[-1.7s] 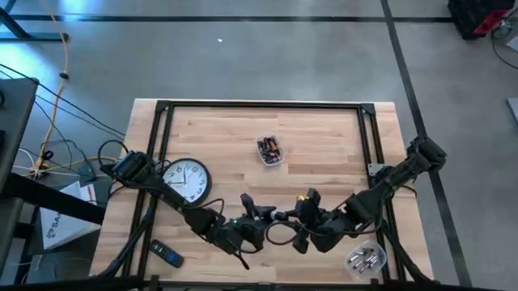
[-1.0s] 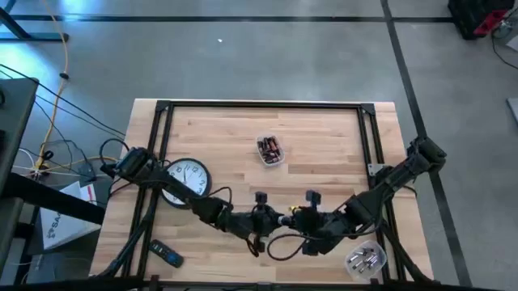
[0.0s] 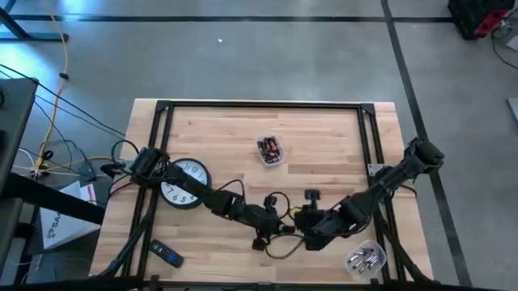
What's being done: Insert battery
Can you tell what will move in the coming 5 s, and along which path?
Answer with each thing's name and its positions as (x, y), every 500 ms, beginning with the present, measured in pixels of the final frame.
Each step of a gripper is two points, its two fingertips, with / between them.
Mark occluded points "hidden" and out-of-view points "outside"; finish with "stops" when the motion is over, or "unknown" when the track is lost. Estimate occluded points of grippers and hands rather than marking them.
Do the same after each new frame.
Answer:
black flashlight: (286, 230) (281, 217) (277, 205) (272, 205) (270, 207) (271, 207) (281, 214) (286, 223) (284, 228) (282, 217) (274, 207)
left gripper: (288, 226)/(286, 234) (281, 213)/(282, 221) (274, 200)/(278, 209) (269, 201)/(274, 209) (267, 203)/(272, 211) (269, 203)/(274, 211) (281, 210)/(282, 218) (288, 219)/(285, 227) (287, 224)/(283, 232) (283, 213)/(282, 221) (273, 203)/(276, 211)
right gripper: (291, 225)/(292, 233) (287, 213)/(286, 221) (282, 201)/(281, 209) (278, 201)/(276, 209) (276, 203)/(274, 210) (277, 203)/(275, 211) (286, 209)/(284, 217) (288, 219)/(290, 226) (287, 224)/(290, 231) (288, 213)/(286, 221) (280, 203)/(278, 211)

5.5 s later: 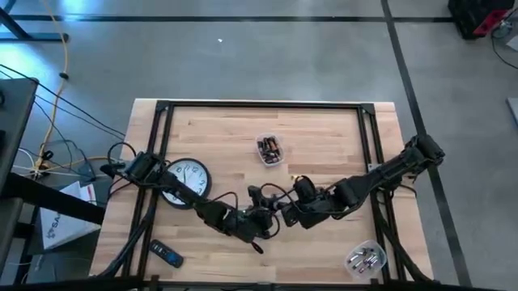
black flashlight: (271, 205) (270, 205) (269, 205) (274, 211) (282, 218) (286, 232) (287, 232) (288, 229) (288, 226) (285, 210) (278, 207)
left gripper: (270, 201)/(274, 209) (268, 201)/(272, 209) (267, 201)/(271, 209) (274, 207)/(276, 215) (282, 214)/(282, 222) (287, 229)/(284, 236) (289, 229)/(286, 236) (289, 225)/(286, 233) (290, 221)/(287, 230) (285, 206)/(287, 214) (278, 203)/(281, 211)
right gripper: (277, 201)/(276, 209) (275, 201)/(275, 209) (275, 200)/(274, 208) (279, 206)/(279, 214) (285, 214)/(287, 222) (290, 228)/(293, 235) (291, 228)/(294, 235) (292, 225)/(293, 232) (292, 221)/(291, 230) (289, 206)/(287, 213) (281, 202)/(282, 209)

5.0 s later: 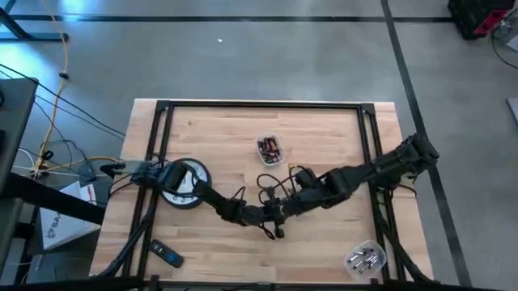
black flashlight: (278, 207) (278, 205) (277, 205) (277, 207) (283, 213) (291, 230) (291, 222) (291, 214) (291, 206) stops
left gripper: (278, 203)/(281, 211) (278, 201)/(281, 209) (277, 201)/(280, 210) (277, 203)/(280, 211) (284, 209)/(285, 217) (294, 226)/(290, 234) (294, 219)/(291, 226) (293, 211)/(292, 218) (292, 202)/(293, 210) (291, 198)/(294, 206) (289, 199)/(292, 207)
right gripper: (281, 202)/(282, 209) (279, 200)/(281, 208) (278, 200)/(280, 208) (280, 202)/(281, 210) (285, 209)/(286, 217) (291, 224)/(296, 231) (292, 218)/(296, 226) (297, 208)/(299, 216) (302, 198)/(302, 205) (301, 196)/(300, 204) (296, 199)/(295, 206)

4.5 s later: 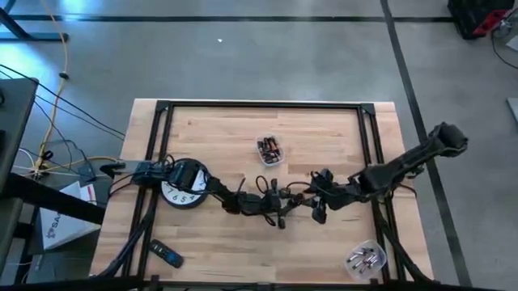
black flashlight: (291, 202) (290, 203) (289, 207) (290, 213) (290, 224) (290, 237) (292, 232) (292, 209) (291, 202) stops
left gripper: (291, 198)/(294, 206) (289, 199)/(292, 207) (290, 203)/(291, 211) (292, 209)/(290, 217) (292, 220)/(289, 228) (293, 234)/(288, 241) (294, 229)/(291, 236) (291, 205)/(293, 213) (290, 198)/(292, 206) stops
right gripper: (301, 196)/(300, 204) (296, 199)/(295, 206) (294, 203)/(293, 211) (293, 209)/(294, 217) (293, 220)/(295, 227) (294, 233)/(297, 239) (296, 228)/(300, 235) (299, 203)/(299, 210) (298, 196)/(298, 204) (296, 196)/(297, 203) (293, 195)/(296, 202)

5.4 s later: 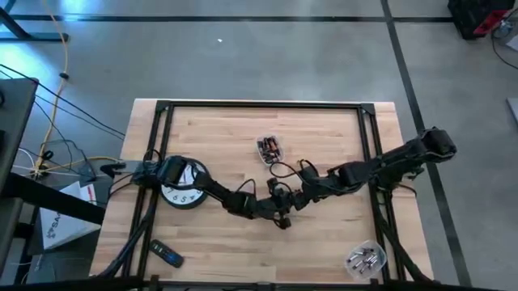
black flashlight: (289, 200) (289, 200) (291, 208) (291, 206) (290, 205) (290, 204) (289, 200) (288, 200) (288, 201) (289, 207) (291, 221)
left gripper: (288, 196)/(291, 204) (288, 196)/(291, 204) (292, 204)/(292, 212) (291, 202)/(292, 210) (290, 201)/(292, 209) (289, 200)/(291, 208) (288, 197)/(291, 205) (288, 197)/(291, 205) (287, 197)/(291, 205) (290, 203)/(291, 211) (293, 217)/(290, 225)
right gripper: (291, 195)/(294, 202) (291, 195)/(294, 202) (295, 203)/(295, 211) (295, 202)/(295, 210) (294, 201)/(295, 208) (294, 200)/(295, 207) (291, 196)/(294, 203) (290, 196)/(292, 203) (289, 197)/(291, 204) (291, 203)/(293, 210) (294, 215)/(298, 223)

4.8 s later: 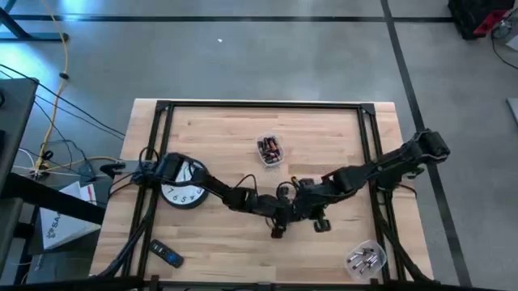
black flashlight: (291, 214) (290, 231) (291, 214) (290, 212) (290, 211) (290, 211) (289, 209) (288, 207) (289, 208) (292, 211) (296, 213)
left gripper: (293, 210)/(291, 218) (292, 228)/(288, 235) (293, 210)/(291, 218) (291, 208)/(291, 216) (291, 207)/(291, 215) (291, 207)/(291, 215) (290, 205)/(290, 213) (289, 203)/(290, 211) (290, 204)/(290, 212) (293, 207)/(293, 215) (299, 210)/(295, 217)
right gripper: (294, 209)/(296, 217) (295, 224)/(299, 230) (295, 209)/(295, 217) (293, 208)/(294, 215) (292, 207)/(294, 214) (293, 206)/(294, 214) (292, 205)/(293, 213) (290, 203)/(291, 211) (290, 204)/(292, 212) (293, 206)/(295, 214) (295, 209)/(299, 217)

